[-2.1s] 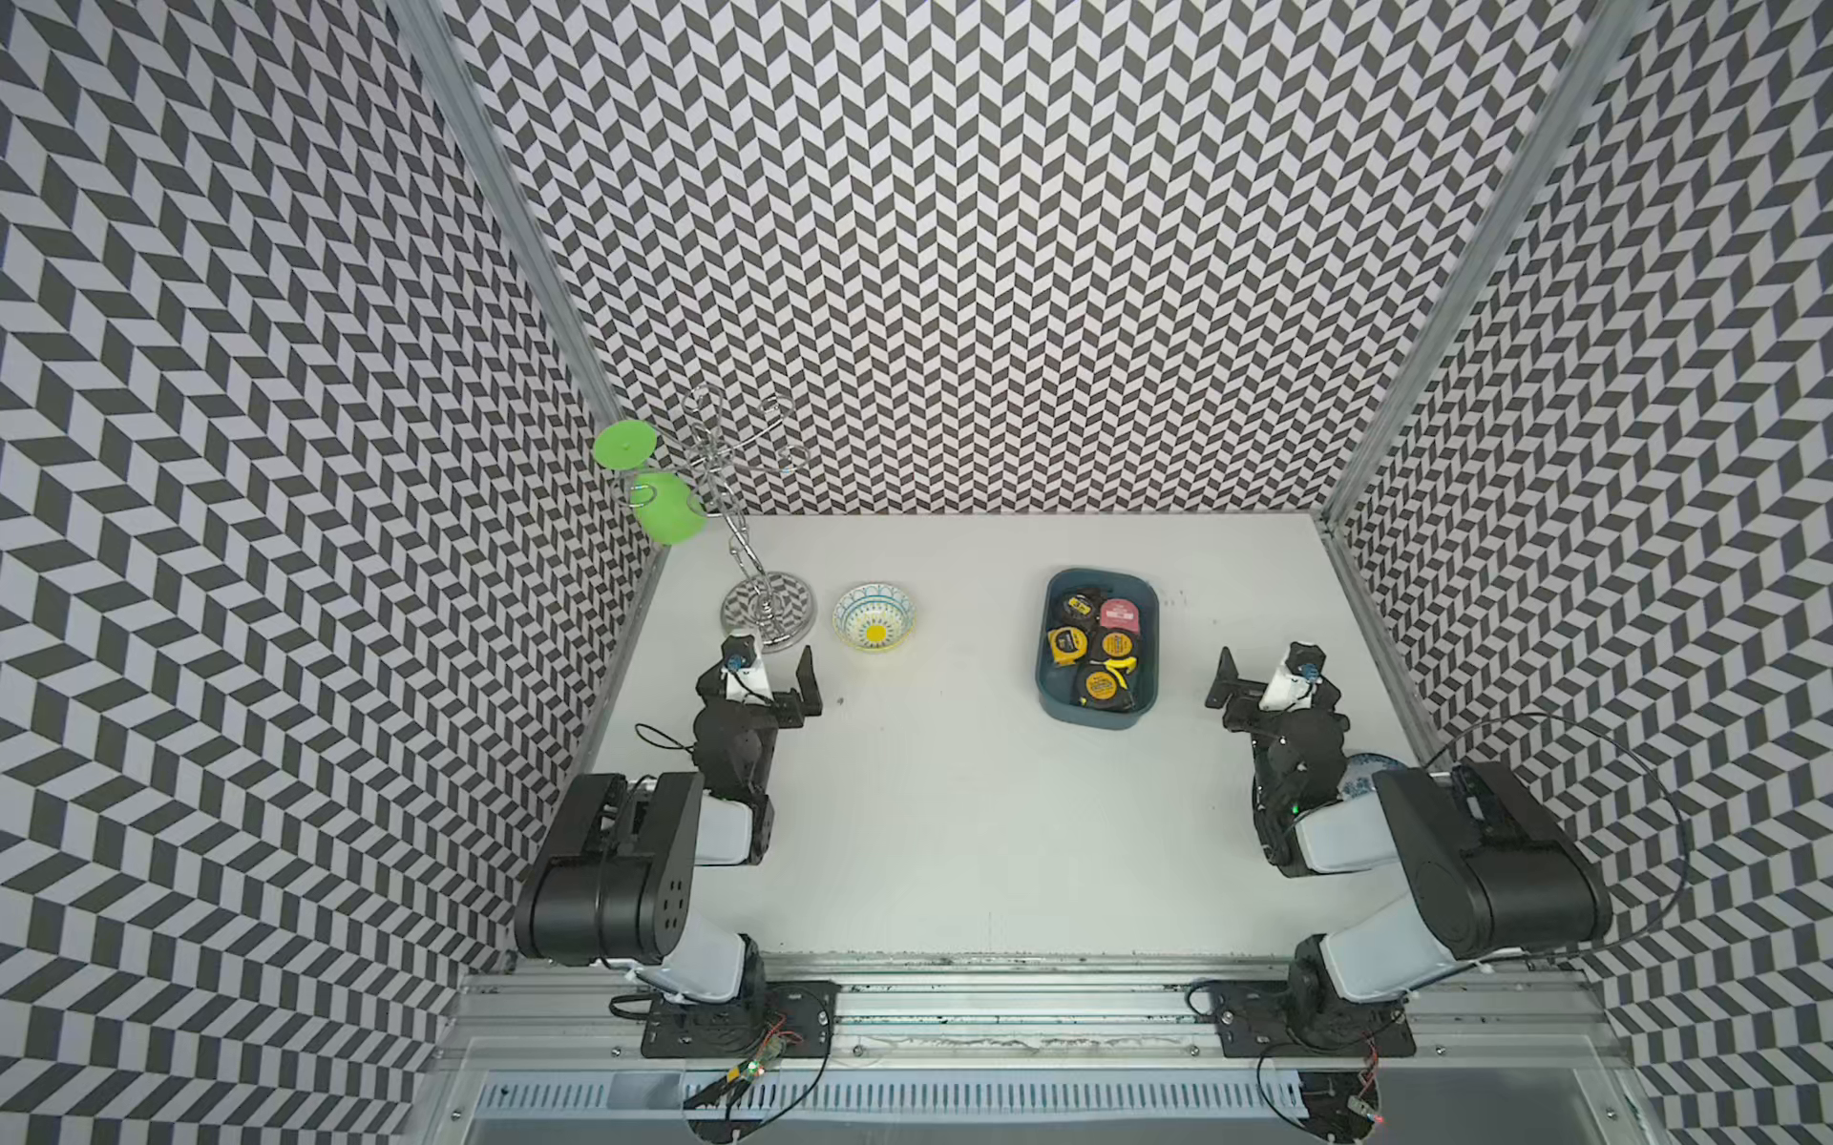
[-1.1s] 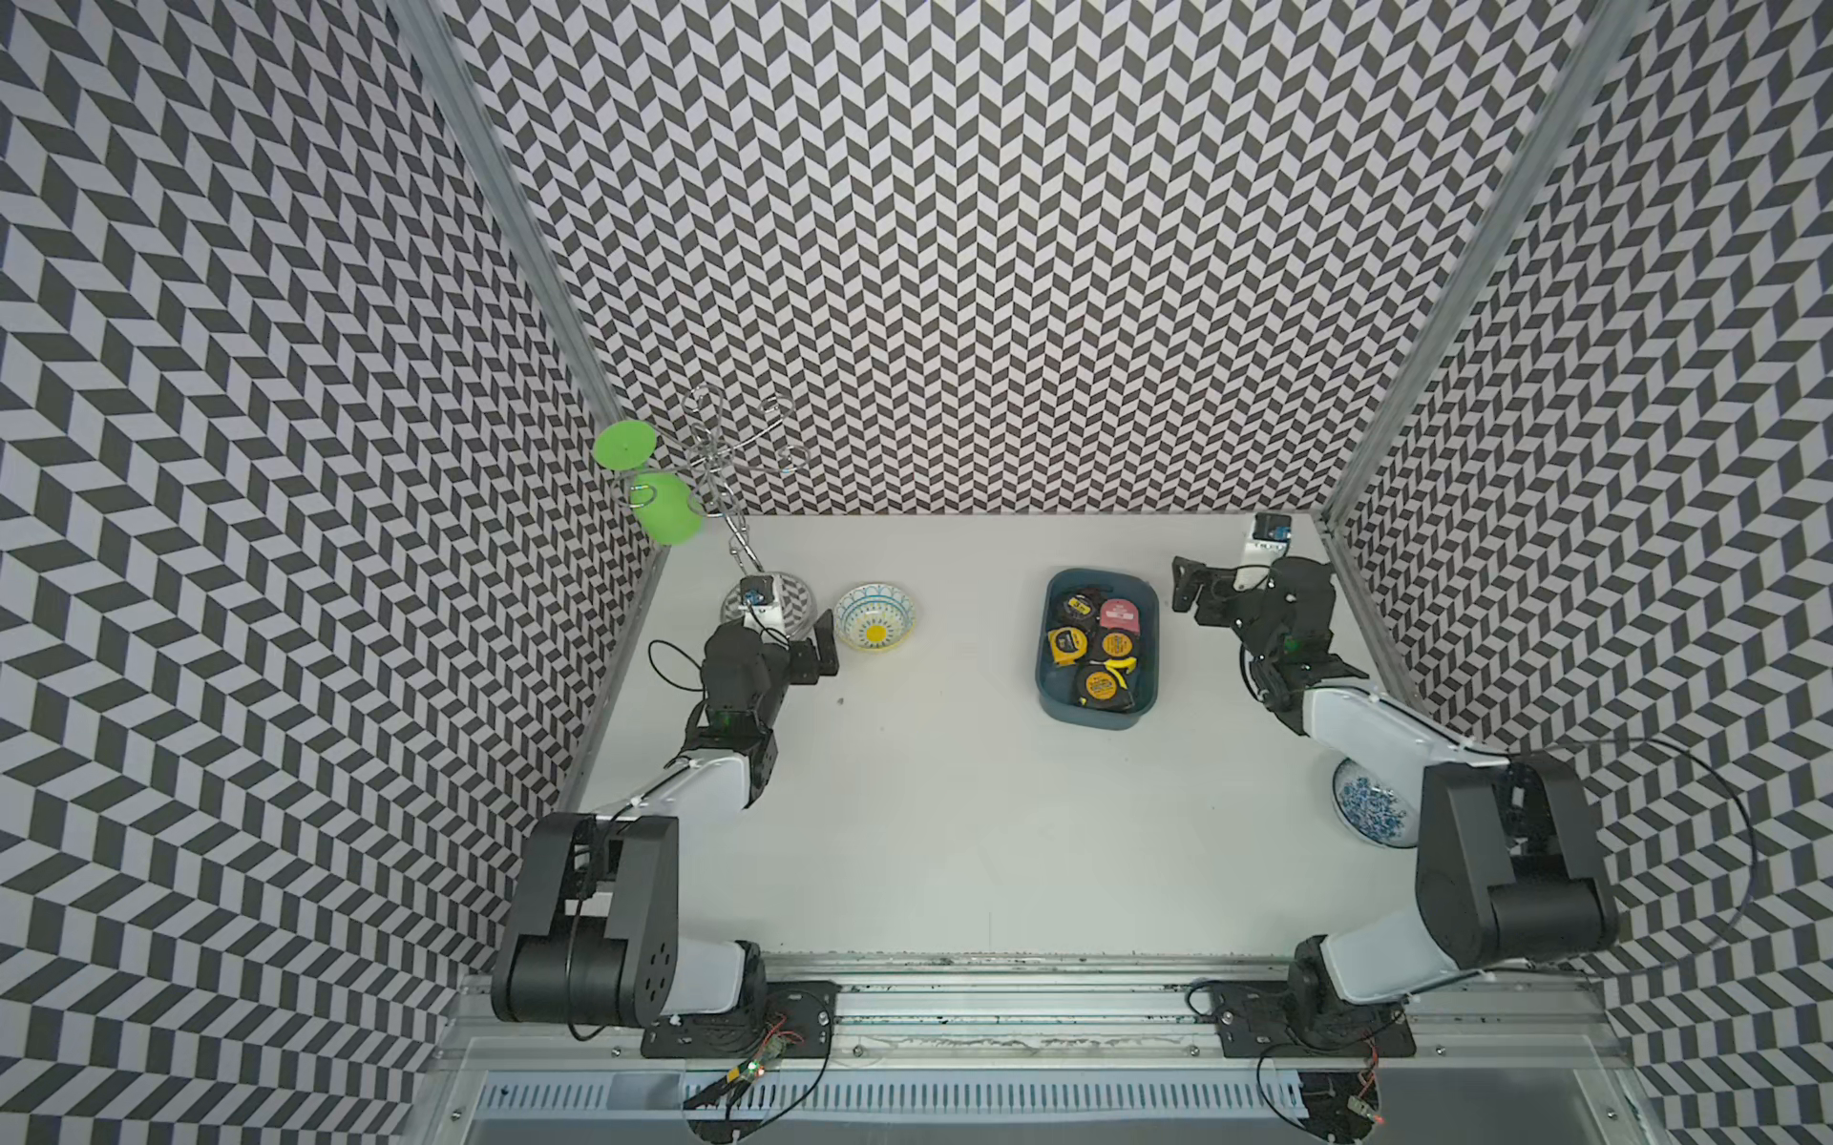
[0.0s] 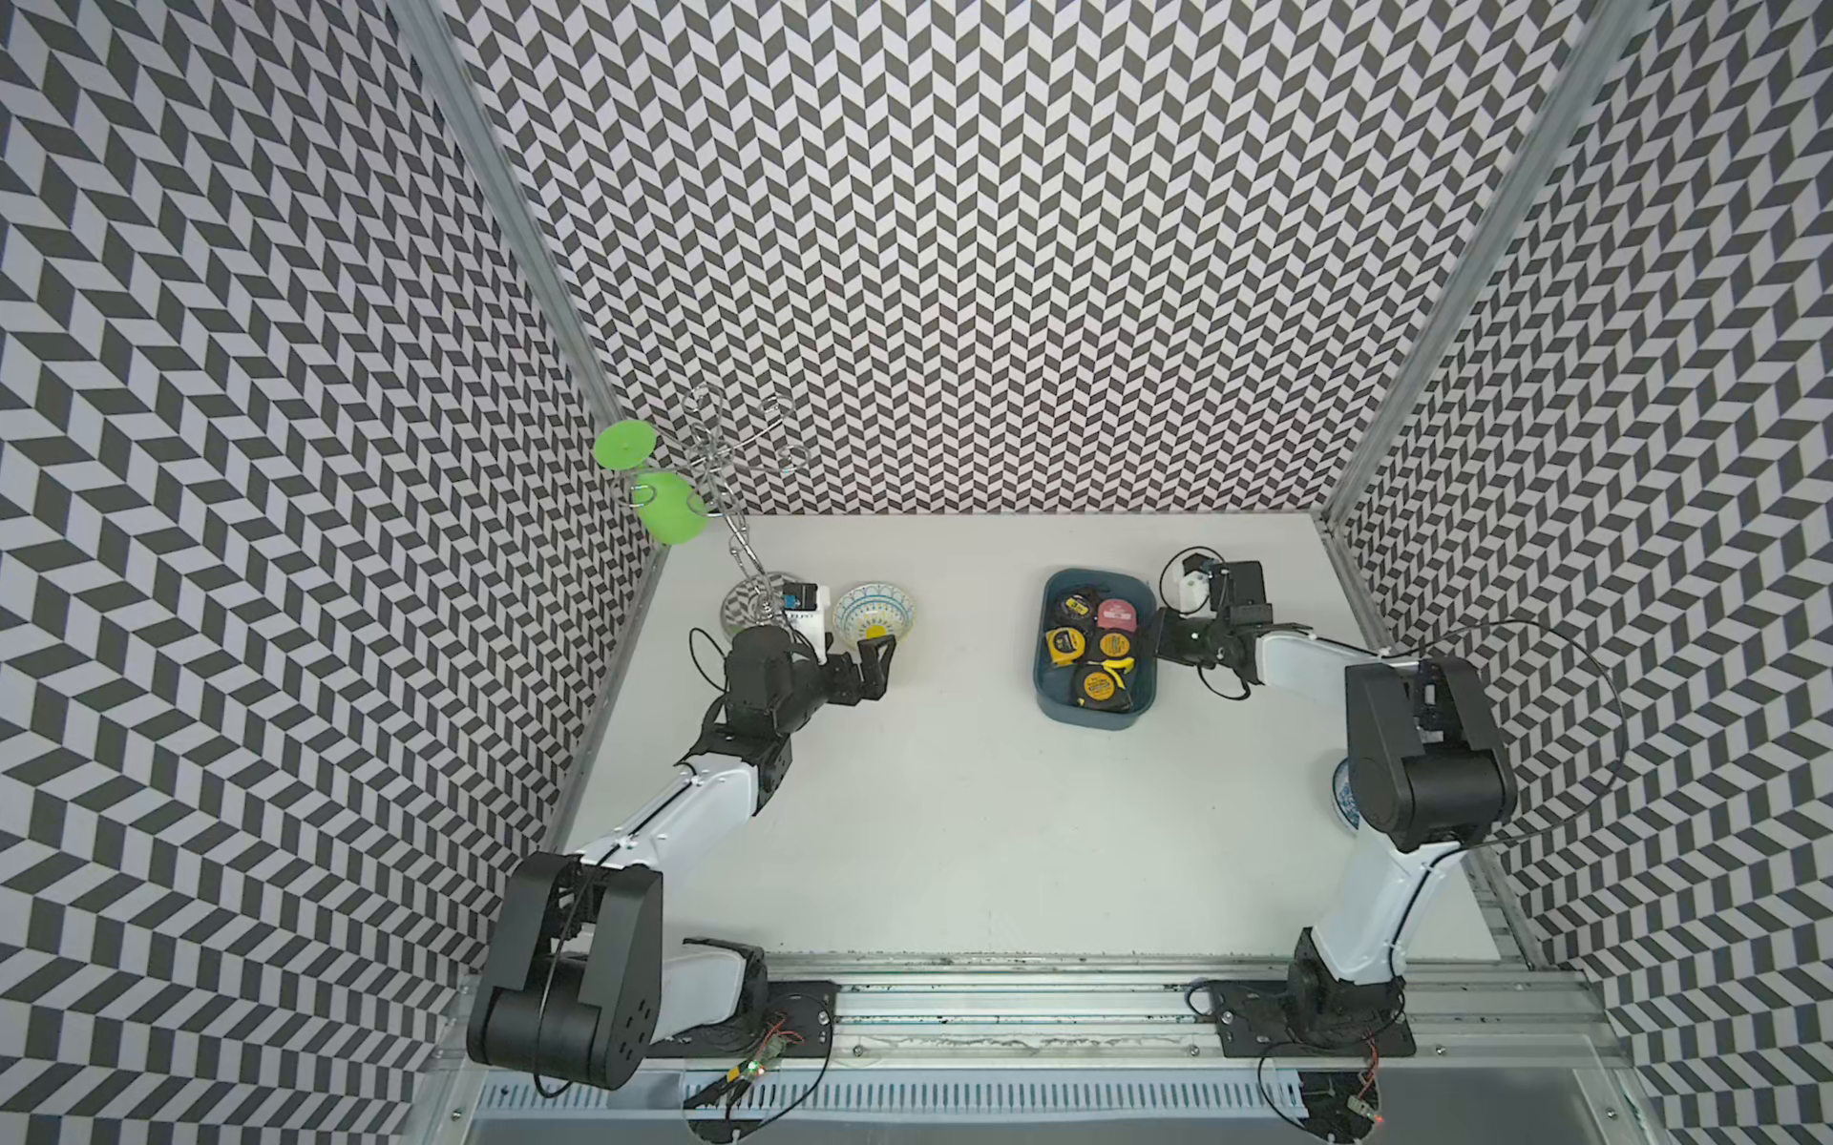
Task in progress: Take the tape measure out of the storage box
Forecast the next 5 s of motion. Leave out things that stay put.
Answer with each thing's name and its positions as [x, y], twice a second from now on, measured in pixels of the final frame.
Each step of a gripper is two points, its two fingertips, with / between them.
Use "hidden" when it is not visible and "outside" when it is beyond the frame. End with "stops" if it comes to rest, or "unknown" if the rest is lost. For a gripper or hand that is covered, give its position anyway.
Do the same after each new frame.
dark teal storage box: [1097, 647] [1037, 677] [951, 726] [916, 756] stops
black and yellow tape measure: [1114, 647] [1056, 674] [974, 723] [942, 753] stops
black and yellow tape measure: [1100, 687] [1044, 718] [959, 773] [922, 807] stops
yellow tape measure with strap: [1063, 644] [1004, 677] [922, 727] [888, 759] stops
pink tape measure: [1117, 613] [1052, 639] [980, 685] [945, 713] hidden hidden hidden hidden hidden hidden hidden
small black tape measure: [1074, 607] [1009, 637] [934, 682] [899, 710] hidden hidden hidden hidden hidden hidden hidden
robot's left gripper: [834, 637]/[895, 641] [829, 637]/[890, 642] [821, 655]/[884, 658] [825, 669]/[889, 671] [868, 665]/[931, 669] [910, 704]/[976, 716] [912, 739]/[978, 754] [917, 745]/[977, 755] [920, 753]/[975, 761] [924, 760]/[973, 767] [926, 748]/[976, 753]
robot's right gripper: [1134, 631]/[1147, 635] [1075, 654]/[1087, 656] [996, 713]/[1008, 713] [960, 742]/[981, 740] [961, 724]/[1004, 721] [1025, 728]/[1076, 730] [1064, 735]/[1117, 741] [1072, 729]/[1125, 737] stops

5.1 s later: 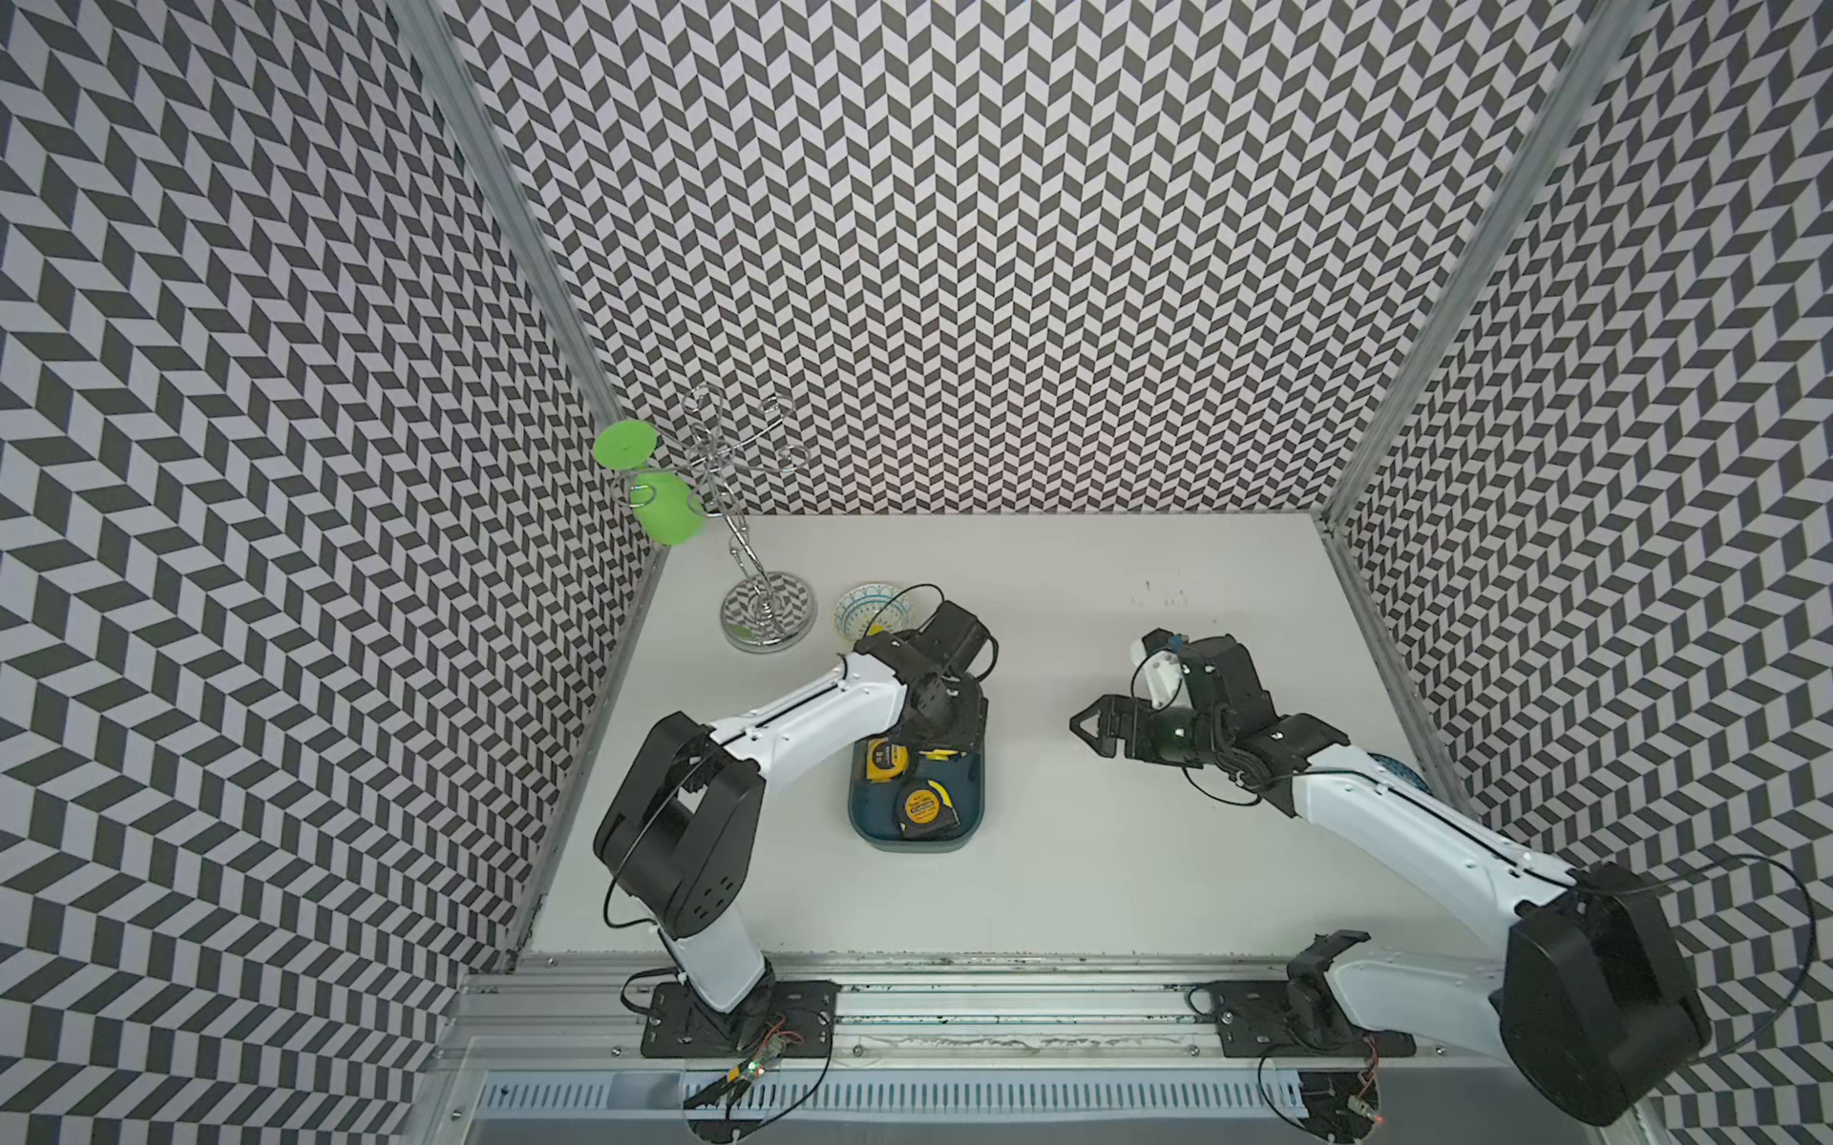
black and yellow tape measure: [942, 739] [966, 723] [990, 708] [1018, 705] [1048, 710] [1083, 698] [1119, 686] [1128, 692] [1130, 703] stops
robot's left gripper: [928, 734]/[979, 739] [931, 703]/[984, 698] [960, 707]/[1005, 680] [1008, 708]/[1047, 675] [1027, 708]/[1065, 675] [1011, 688]/[1068, 648] [940, 697]/[1008, 669] [927, 715]/[997, 690] [920, 719]/[991, 696] [910, 736]/[982, 716] [907, 762]/[978, 736]
robot's right gripper: [1072, 723]/[1121, 732] [1066, 716]/[1111, 723] [1042, 726]/[1079, 720] [1015, 722]/[1053, 714] [1026, 701]/[1042, 699] [1043, 693]/[1061, 693] [1106, 679]/[1122, 686] [1122, 707]/[1135, 718] [1116, 706]/[1138, 728] [1112, 702]/[1147, 734] [1123, 703]/[1163, 738]

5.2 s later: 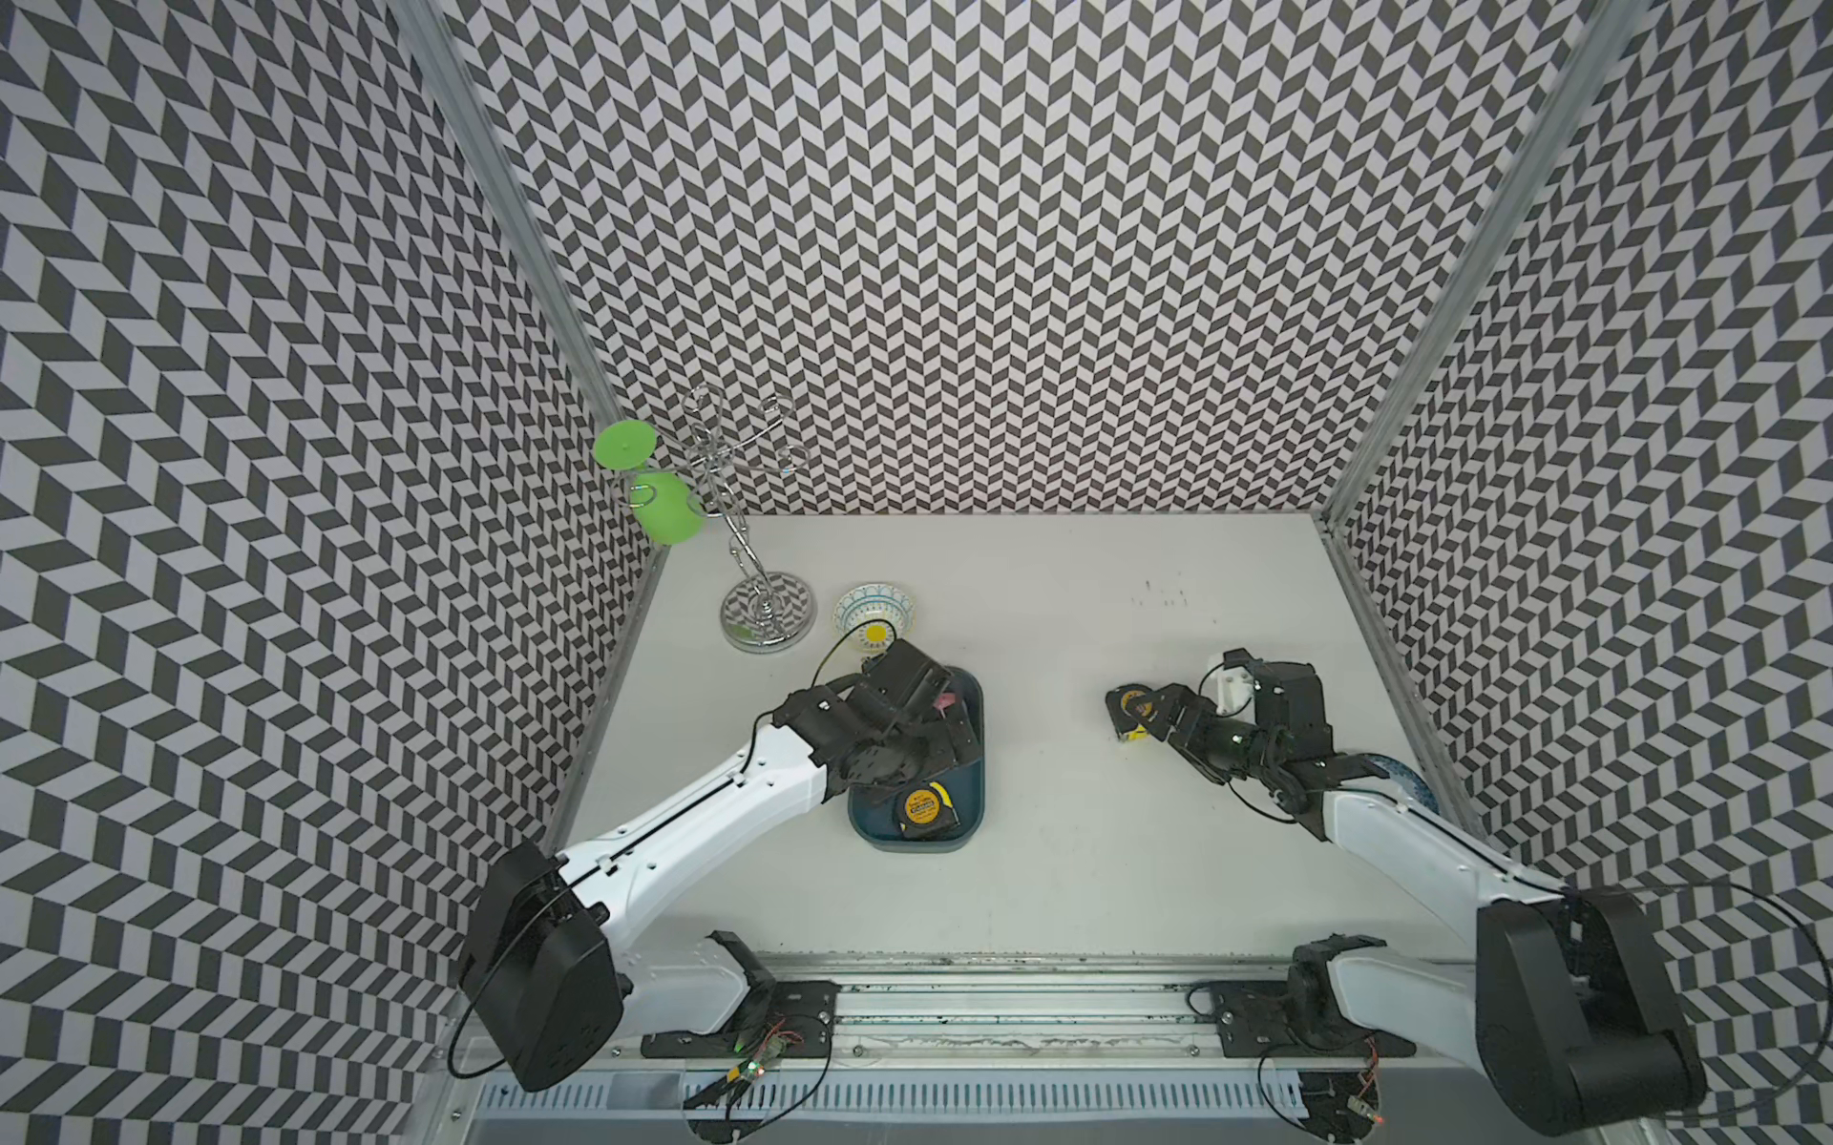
black and yellow tape measure: [922, 807] [922, 807] [922, 807] [922, 807] [925, 798] hidden [985, 718] [999, 713] [1017, 707] [1022, 712] [1045, 724]
robot's left gripper: [904, 780]/[974, 747] [895, 818]/[965, 784] [889, 827]/[961, 803] [895, 825]/[961, 807] [907, 813]/[959, 798] [929, 755]/[981, 730] [959, 736]/[999, 696] [989, 729]/[1019, 682] [1000, 726]/[1028, 678] [997, 731]/[1035, 667] [949, 711]/[1007, 667]
robot's right gripper: [1128, 704]/[1168, 738] [1135, 708]/[1176, 741] [1136, 708]/[1177, 742] [1135, 709]/[1175, 743] [1131, 706]/[1171, 740] [1094, 716]/[1135, 734] [1054, 728]/[1089, 728] [1019, 733]/[1053, 728] [1001, 712]/[1023, 708] [1006, 712]/[1020, 710] [1075, 731]/[1088, 737]

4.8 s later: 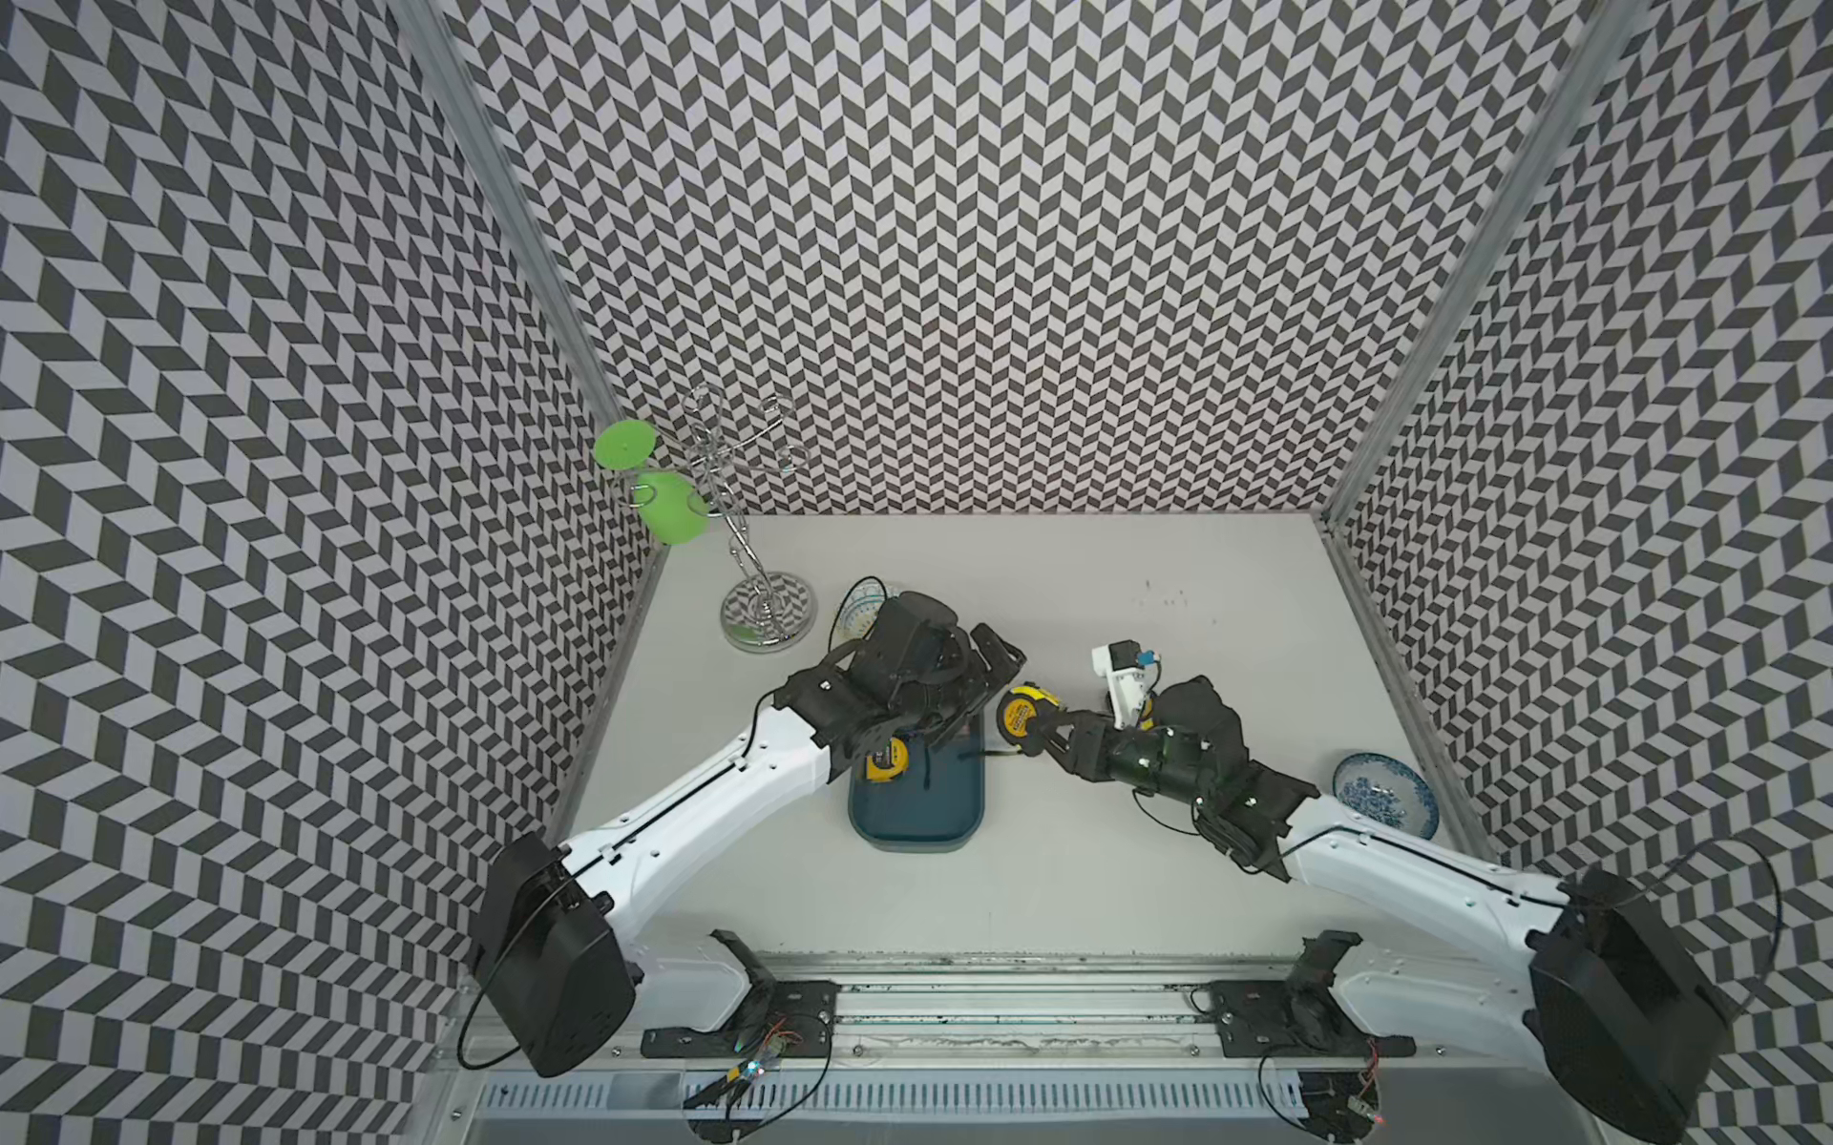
black and yellow tape measure: [1025, 716] [1074, 735] [1122, 755] [1154, 770] stops
robot's left gripper: [971, 709]/[1023, 657] [932, 718]/[994, 681] [920, 726]/[984, 692] [913, 736]/[978, 703] [906, 740]/[972, 707] [880, 757]/[954, 742] [878, 759]/[950, 758] [892, 767]/[964, 772] [904, 764]/[976, 767] [890, 755]/[962, 737] [882, 786]/[939, 761]
robot's right gripper: [1029, 722]/[1043, 723] [1130, 735]/[1141, 745] [1155, 768]/[1166, 783] [1149, 779]/[1169, 805] [1147, 776]/[1180, 812] [1149, 772]/[1191, 813] [1153, 764]/[1195, 805] stops

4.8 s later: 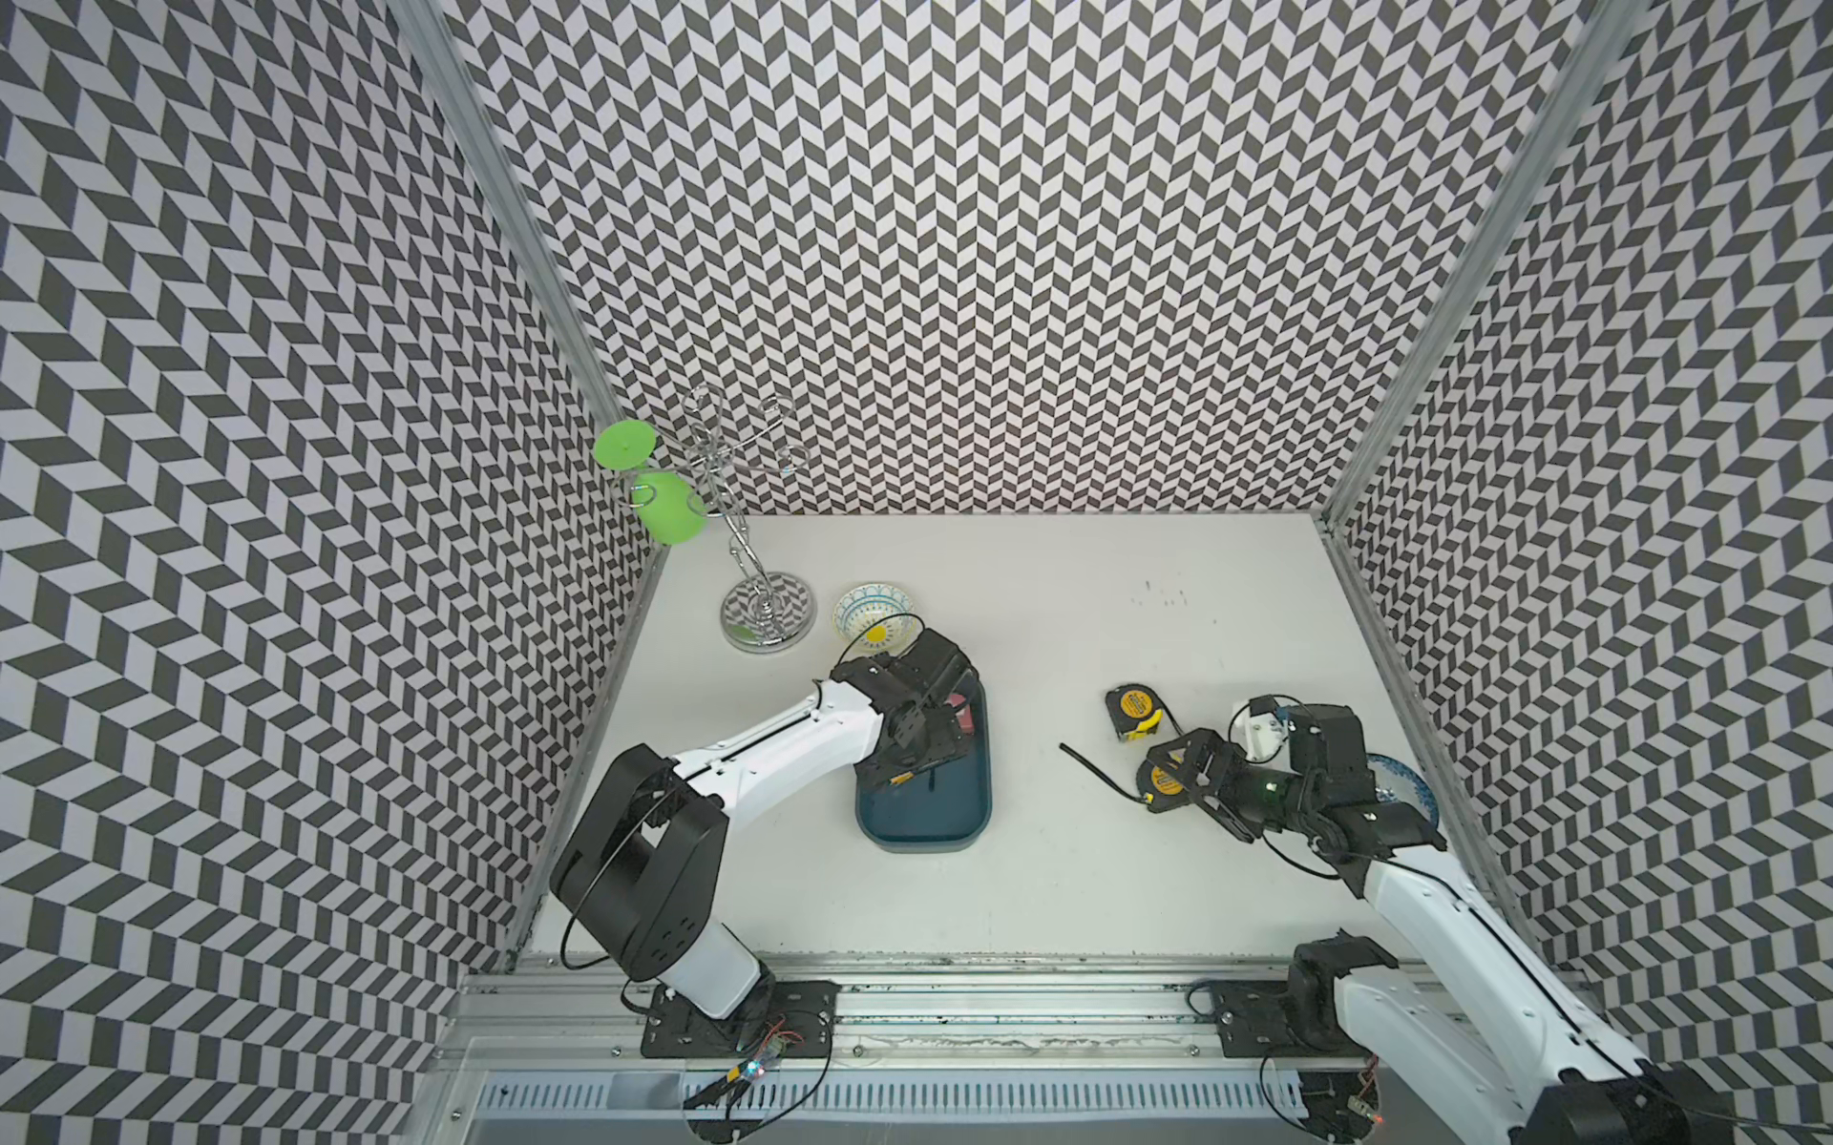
robot's left gripper: [885, 772]/[948, 748] [880, 784]/[935, 756] [877, 782]/[926, 752] [883, 774]/[921, 753] [891, 775]/[926, 757] [925, 796]/[962, 781] [908, 792]/[947, 782] [926, 747]/[967, 737] [962, 733]/[1002, 715] [998, 721]/[1034, 697] [1021, 722]/[1055, 695]
robot's right gripper: [1149, 753]/[1190, 793] [1148, 749]/[1188, 788] [1146, 749]/[1186, 789] [1144, 745]/[1184, 785] [1143, 745]/[1183, 785] [1145, 743]/[1184, 782] [1142, 743]/[1181, 782] [1111, 757]/[1152, 790] [1061, 762]/[1100, 776] [1037, 738]/[1078, 746] [1030, 723]/[1067, 730]

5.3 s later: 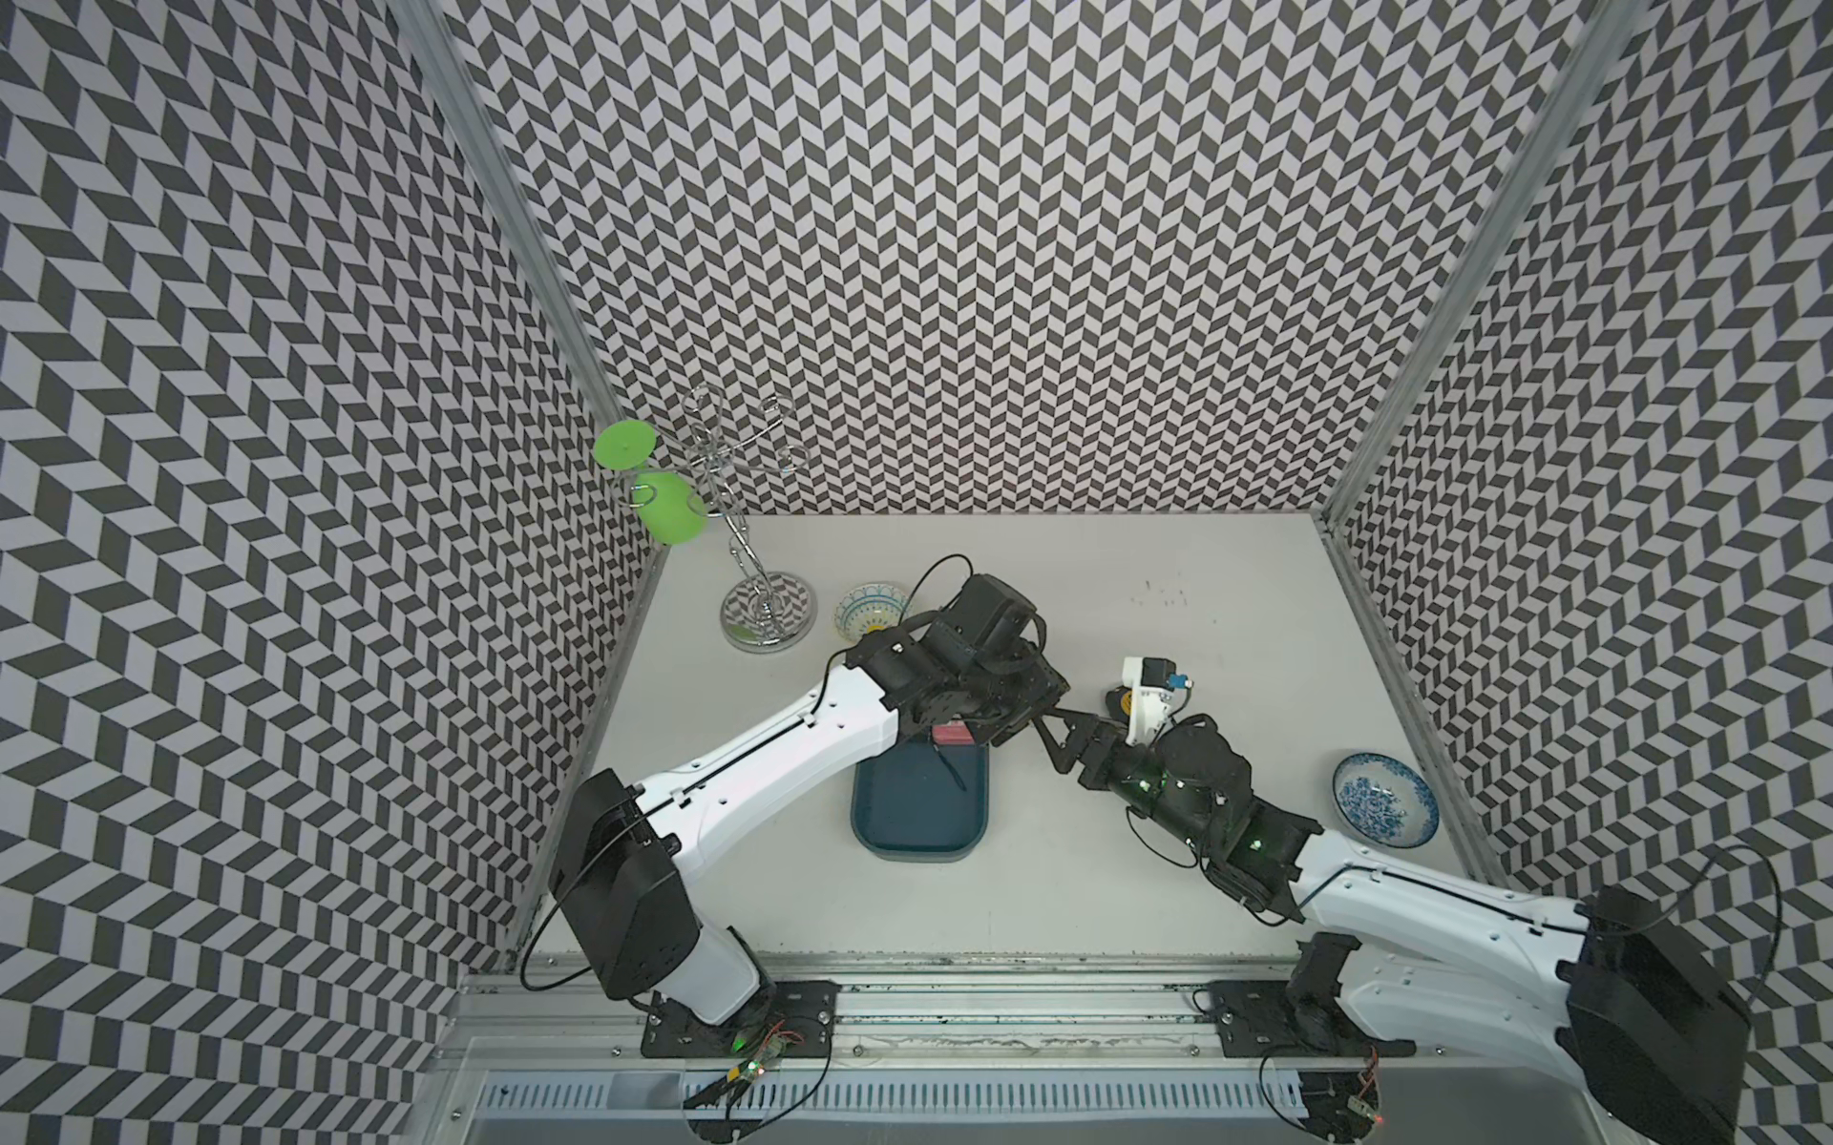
yellow tape measure with strap: hidden hidden [1070, 699] [1082, 730] [1075, 810] [1082, 845] stops
robot's left gripper: [1034, 717]/[1068, 688] [1047, 715]/[1080, 686] [1041, 718]/[1100, 667] [1032, 689]/[1096, 642] [959, 710]/[1027, 672] [909, 734]/[980, 702] [905, 743]/[977, 714] [900, 760]/[970, 728] [887, 766]/[955, 736] [900, 749]/[957, 702] [900, 760]/[942, 702]
robot's right gripper: [1033, 709]/[1065, 717] [1037, 693]/[1057, 699] [1049, 695]/[1060, 698] [1077, 727]/[1087, 730] [1065, 824]/[1076, 830] [1077, 851]/[1089, 859] [1068, 847]/[1100, 863] [1075, 842]/[1117, 861] [1066, 818]/[1111, 836] [1059, 785]/[1107, 807] [1063, 773]/[1105, 797]

